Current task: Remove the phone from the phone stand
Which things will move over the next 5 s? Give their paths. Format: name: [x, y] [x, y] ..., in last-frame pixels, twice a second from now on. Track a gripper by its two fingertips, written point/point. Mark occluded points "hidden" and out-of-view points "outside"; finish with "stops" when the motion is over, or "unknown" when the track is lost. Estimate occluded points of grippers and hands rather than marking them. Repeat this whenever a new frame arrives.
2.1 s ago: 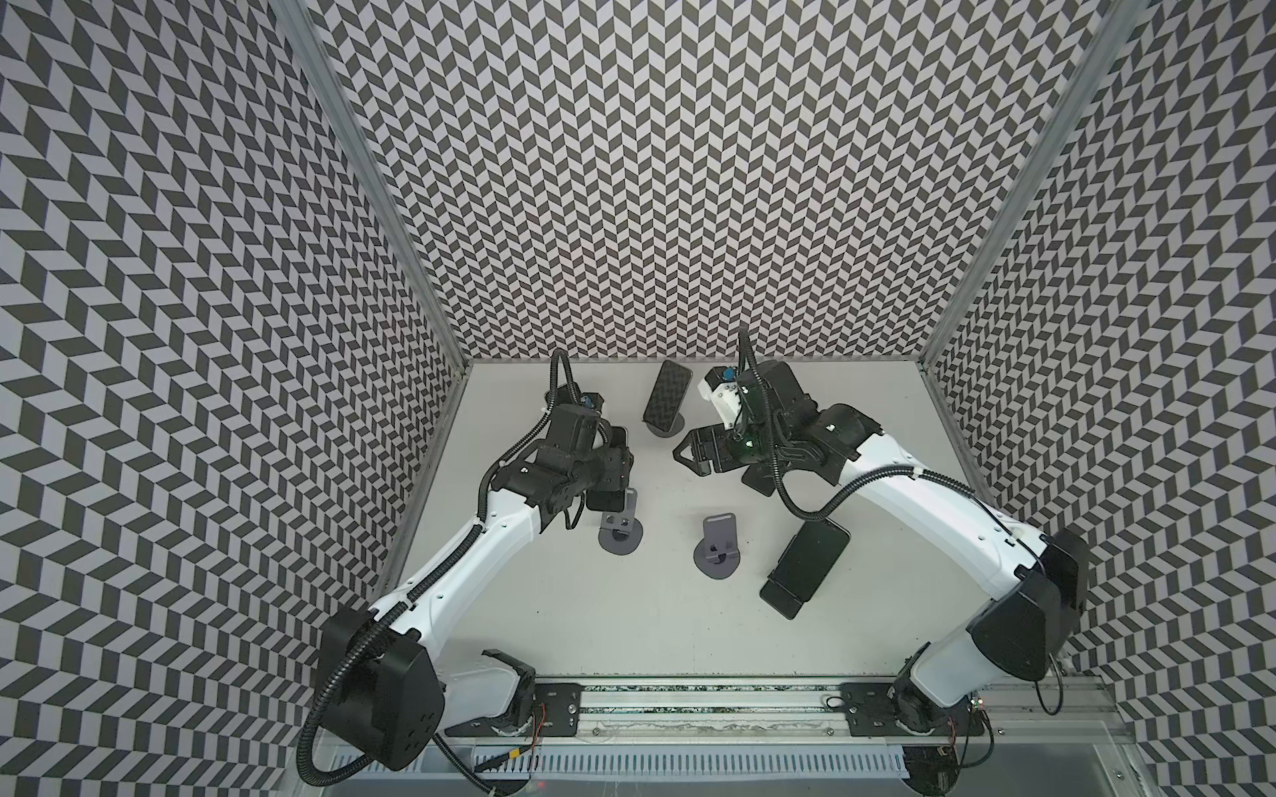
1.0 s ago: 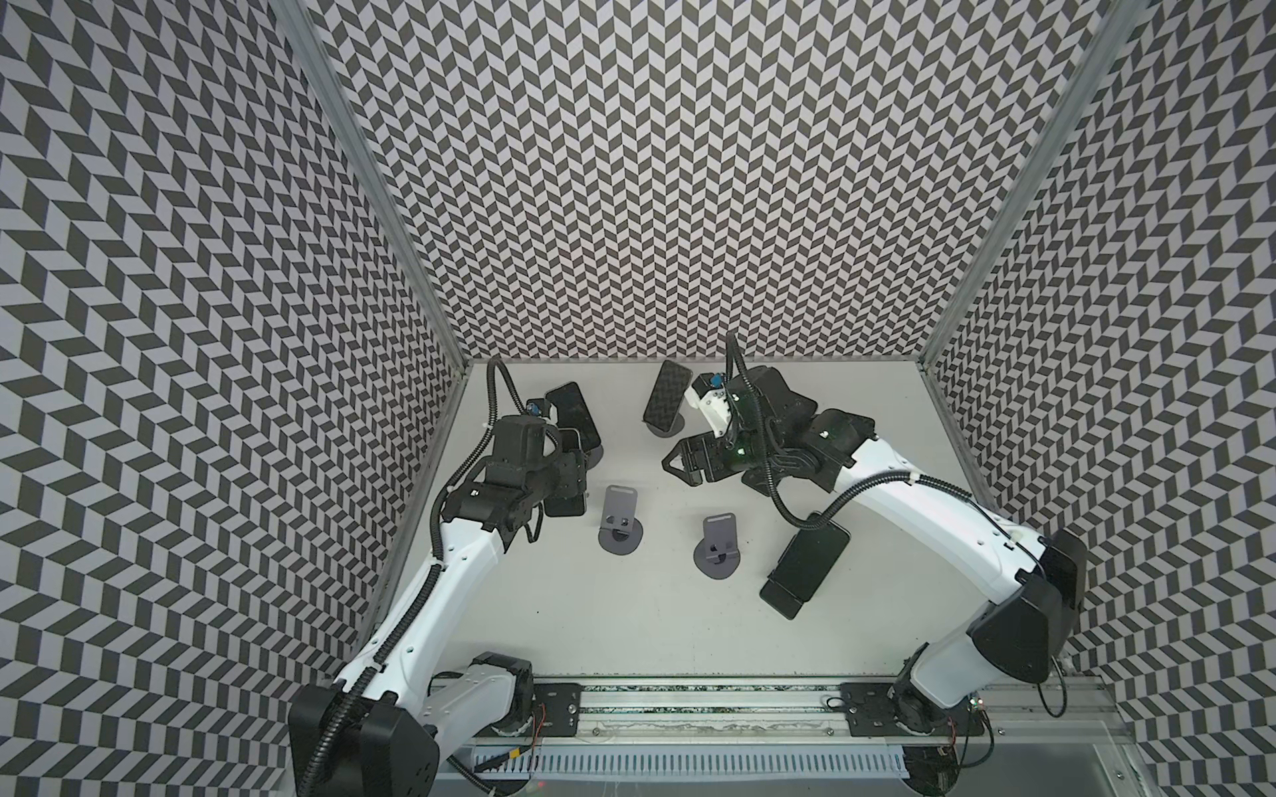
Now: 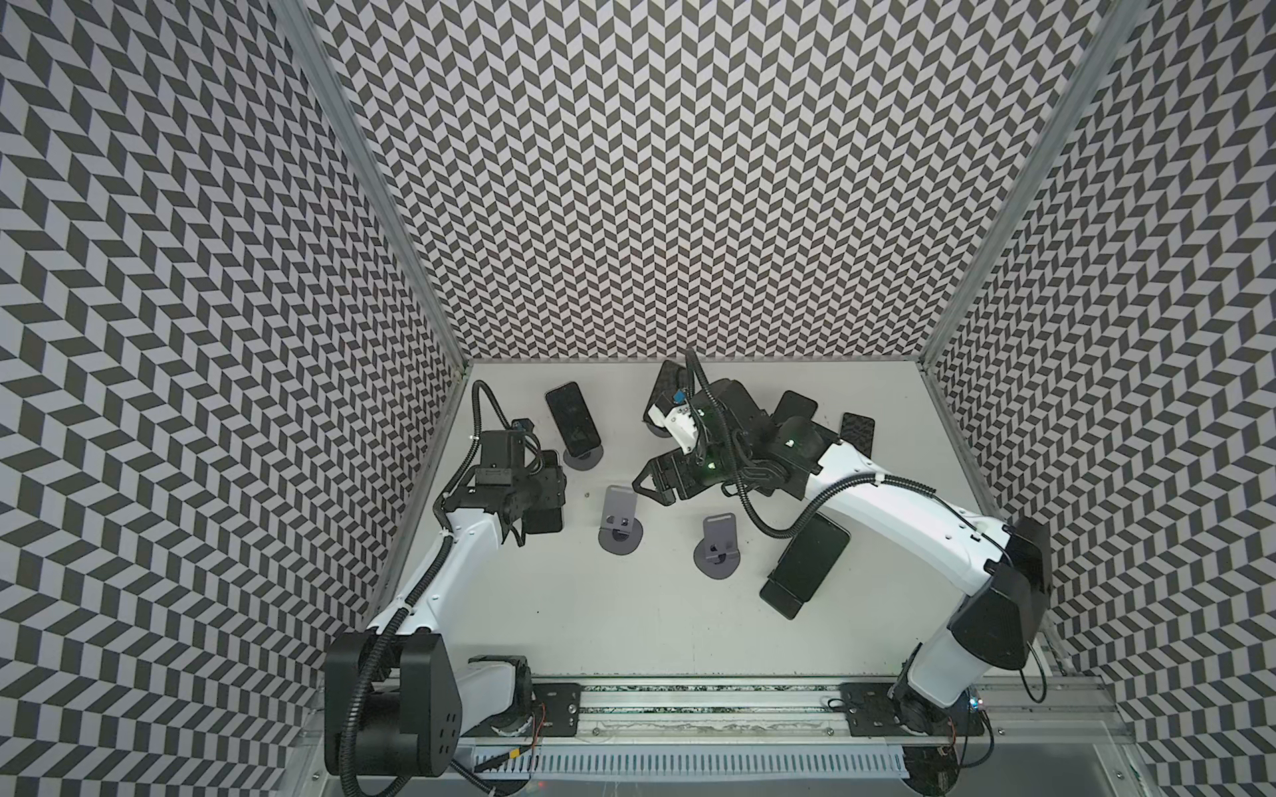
black smartphone: [542, 492] [542, 500] [546, 512] [537, 514] stops
robot's left gripper: [528, 483]/[562, 481] [527, 493]/[561, 490] [532, 505]/[565, 502] [523, 504]/[555, 500] [516, 509]/[548, 505] [507, 513]/[548, 507] [507, 513]/[547, 507] [508, 509]/[549, 503] [503, 493]/[544, 484] [501, 479]/[544, 471] [508, 464]/[552, 457]
robot's right gripper: [634, 487]/[666, 472] [611, 499]/[641, 477] [605, 542]/[630, 511] [600, 543]/[625, 509] [607, 543]/[632, 509] [610, 541]/[636, 506] [613, 542]/[638, 507] [614, 541]/[641, 506] [616, 521]/[646, 488] [615, 500]/[649, 469] [598, 467]/[635, 436]

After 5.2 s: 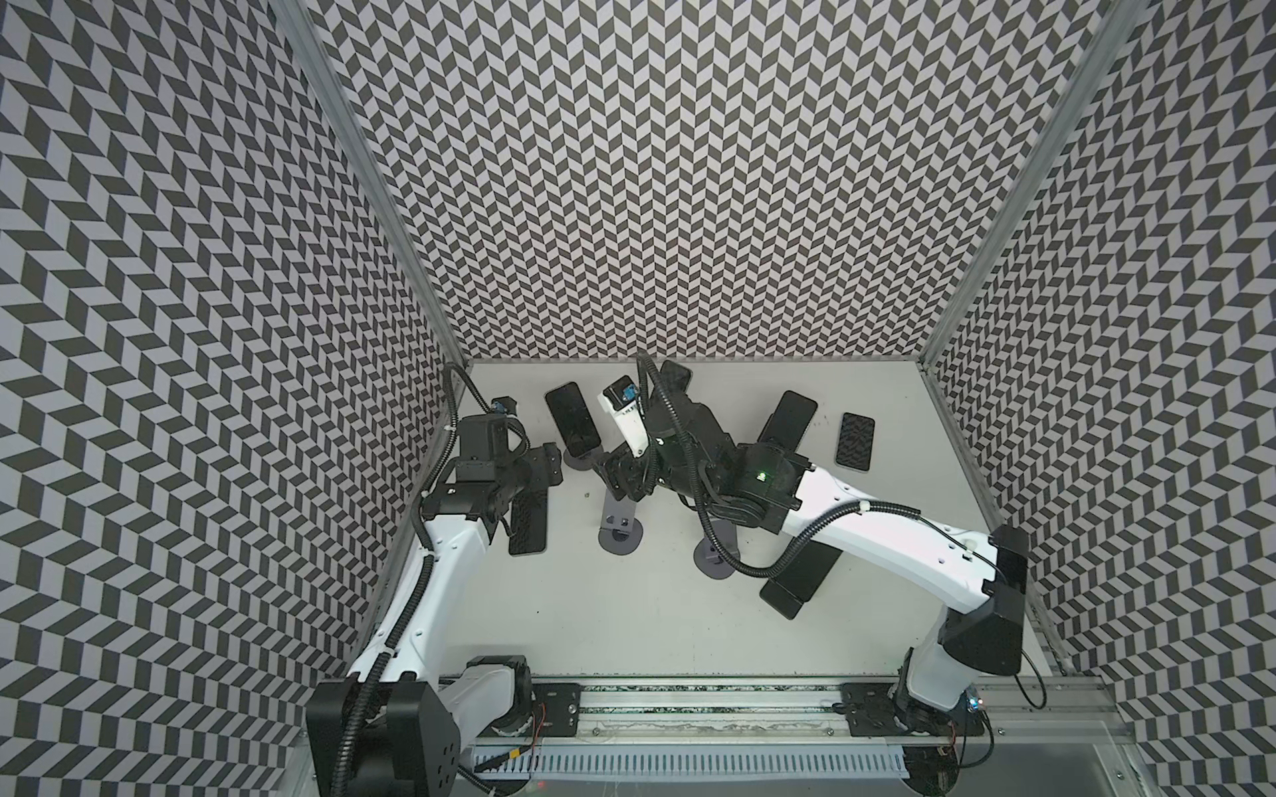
robot's left gripper: [517, 461]/[560, 455] [557, 442]/[599, 441] [650, 392]/[692, 402] [738, 392]/[779, 409] [754, 401]/[793, 418] [755, 406]/[794, 420] [756, 405]/[798, 418] [749, 390]/[789, 402] [767, 386]/[809, 402] [751, 406]/[791, 424] [749, 404]/[789, 424]
robot's right gripper: [590, 456]/[628, 426] [613, 428]/[650, 407] [732, 410]/[770, 401] [793, 430]/[833, 430] [841, 460]/[879, 465] [835, 469]/[873, 473] [830, 465]/[868, 469] [849, 430]/[891, 432] [826, 431]/[866, 431] [820, 439]/[861, 439] [814, 437]/[852, 441]

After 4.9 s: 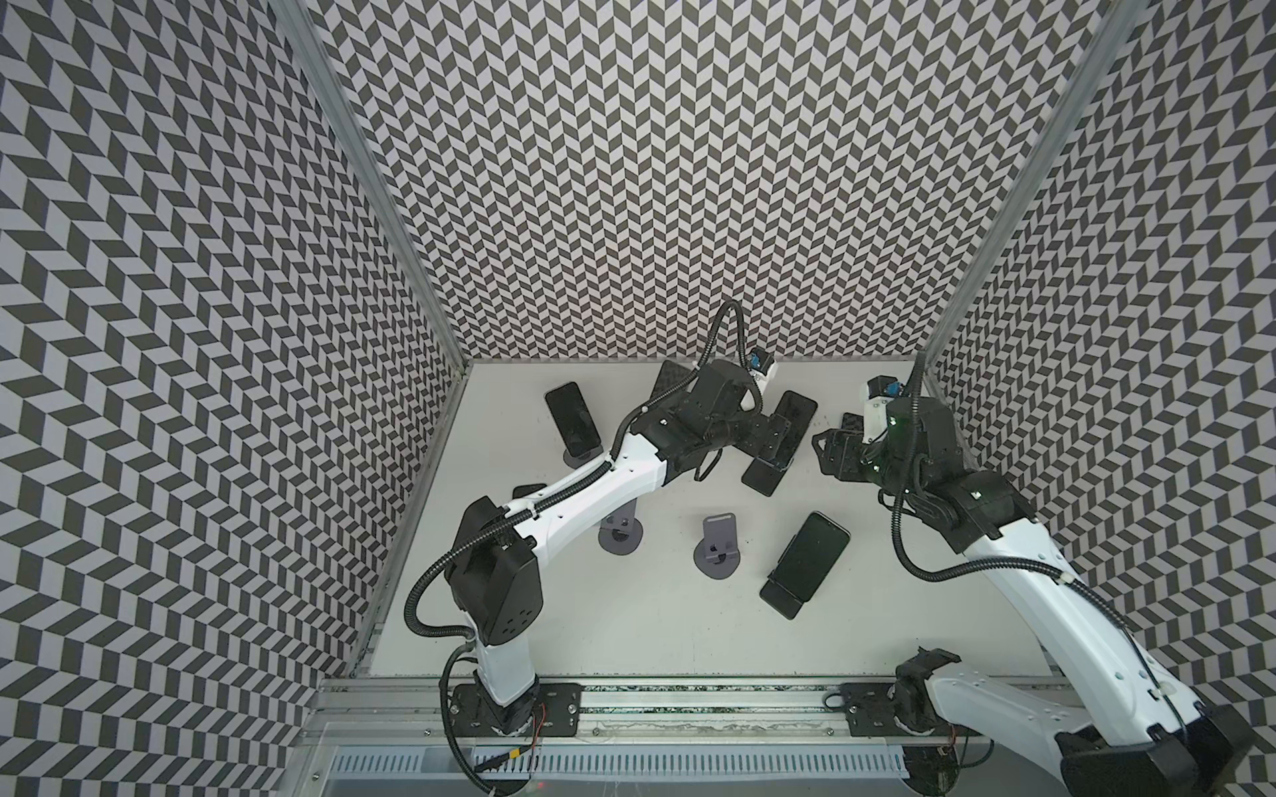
robot's left gripper: [748, 405]/[788, 425] [758, 402]/[796, 425] [760, 409]/[796, 430] [766, 394]/[803, 413] [780, 392]/[817, 410] [778, 394]/[817, 412] [781, 397]/[819, 415] stops
robot's right gripper: [814, 439]/[852, 443] [824, 432]/[867, 439] [825, 438]/[871, 448] [831, 445]/[873, 456] [838, 455]/[884, 464] stops

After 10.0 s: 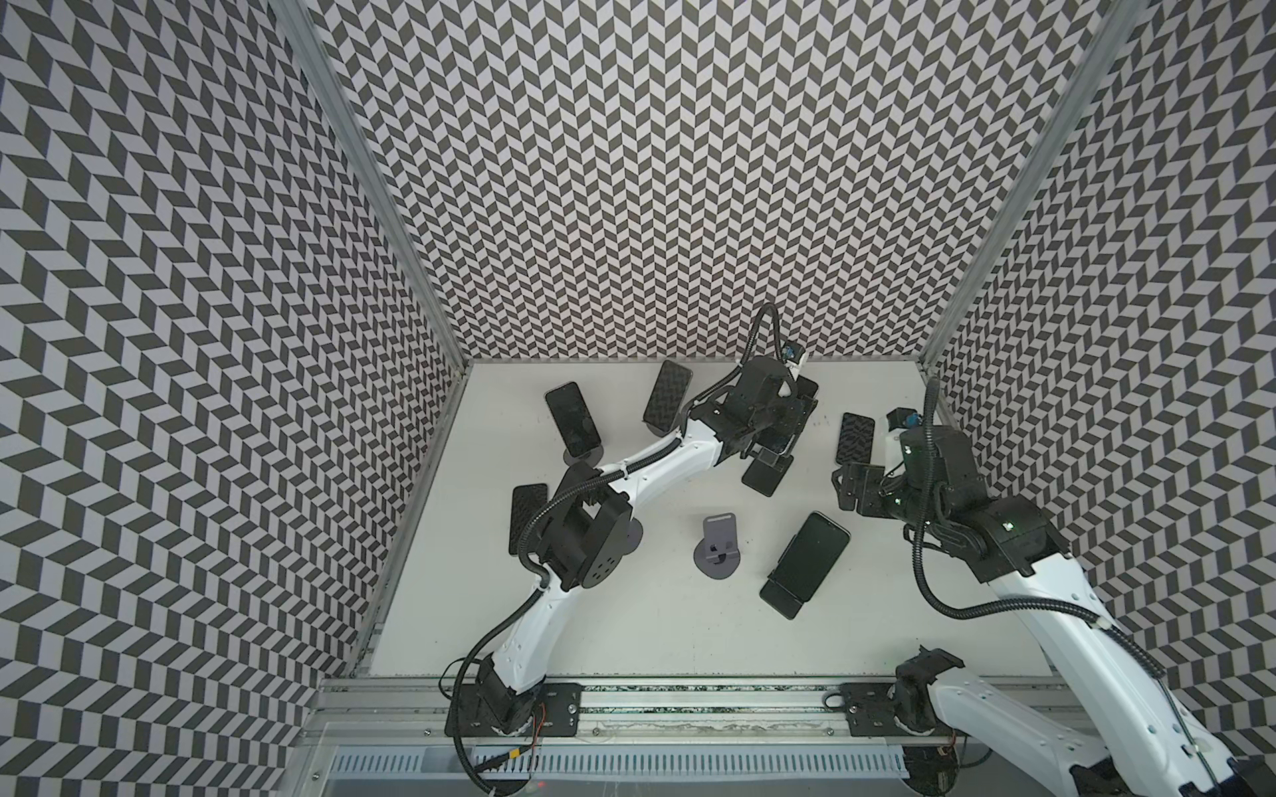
large black smartphone: [788, 412] [778, 414] [748, 417] [708, 428] [654, 463] [620, 502] [602, 550] [596, 584] [594, 600] stops
robot's left gripper: [783, 385]/[814, 399] [770, 387]/[802, 402] [747, 386]/[780, 401] [697, 394]/[732, 408] [636, 428]/[674, 437] [602, 470]/[640, 475] [585, 522]/[622, 520] [577, 558]/[611, 550] [575, 578]/[608, 566] stops
robot's right gripper: [834, 476]/[883, 481] [825, 474]/[872, 481] [820, 471]/[862, 478] [808, 444]/[848, 451] [756, 426]/[794, 428] [706, 442]/[744, 438] [698, 458]/[735, 454] stops

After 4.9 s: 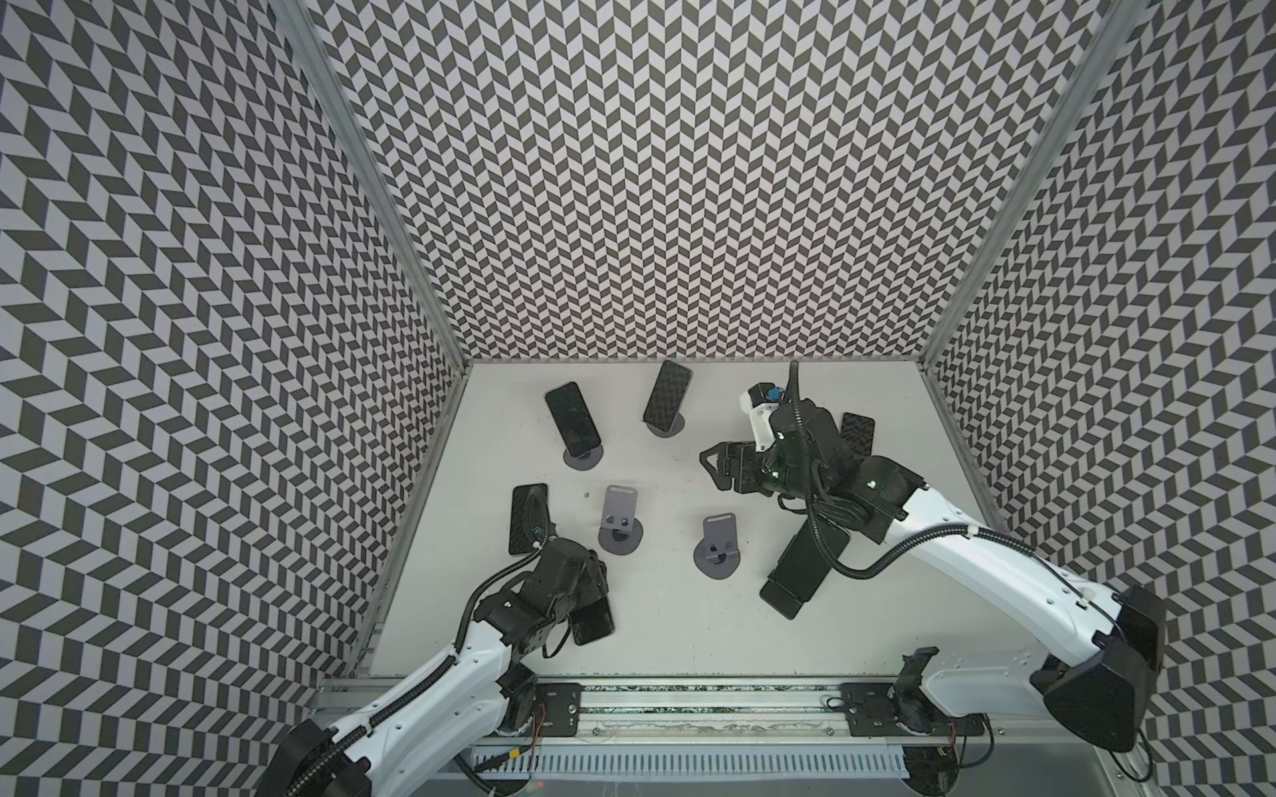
robot's left gripper: [567, 581]/[599, 568] [567, 580]/[599, 566] [564, 576]/[596, 563] [562, 578]/[597, 562] [562, 578]/[597, 562] [559, 580]/[595, 563] [554, 572]/[591, 553] [545, 543]/[583, 523] [539, 477]/[586, 474] [553, 470]/[598, 490] [564, 490]/[607, 533]
robot's right gripper: [701, 456]/[739, 454] [701, 456]/[738, 453] [701, 456]/[738, 453] [701, 457]/[738, 452] [701, 457]/[739, 452] [705, 459]/[743, 454] [705, 460]/[743, 454] [699, 450]/[737, 444] [700, 447]/[743, 445] [689, 457]/[738, 466] [690, 506]/[740, 522]

